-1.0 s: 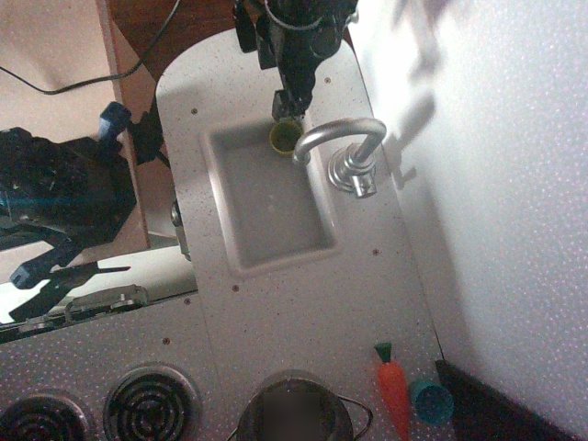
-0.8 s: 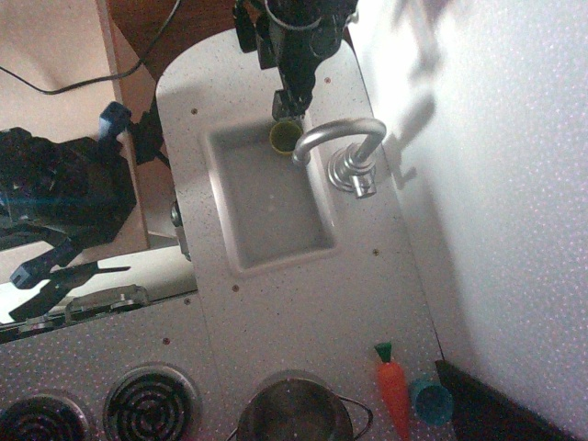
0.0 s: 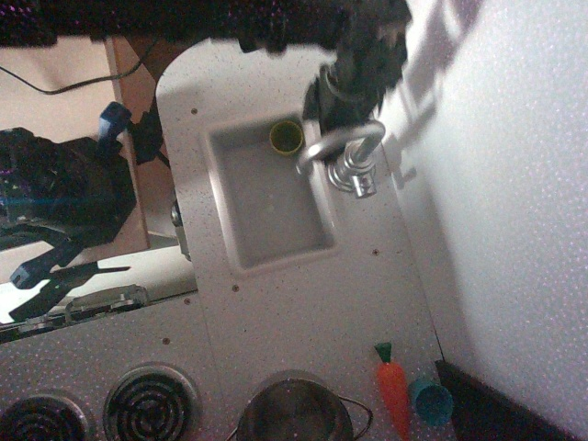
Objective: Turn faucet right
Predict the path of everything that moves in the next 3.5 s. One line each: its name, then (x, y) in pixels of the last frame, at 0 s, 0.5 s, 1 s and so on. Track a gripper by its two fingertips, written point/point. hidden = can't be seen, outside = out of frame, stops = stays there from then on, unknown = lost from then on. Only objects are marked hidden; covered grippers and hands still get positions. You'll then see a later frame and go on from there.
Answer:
silver curved faucet: (344, 152) (346, 157) (350, 160) (357, 167) (363, 171) (369, 174) (375, 175) (376, 175)
black robot gripper: (305, 122)/(322, 156) (283, 126)/(298, 168) (273, 128)/(293, 170) (289, 155)/(321, 191) (289, 179)/(328, 203) (294, 193)/(336, 213) (306, 204)/(353, 220) (307, 215)/(356, 222)

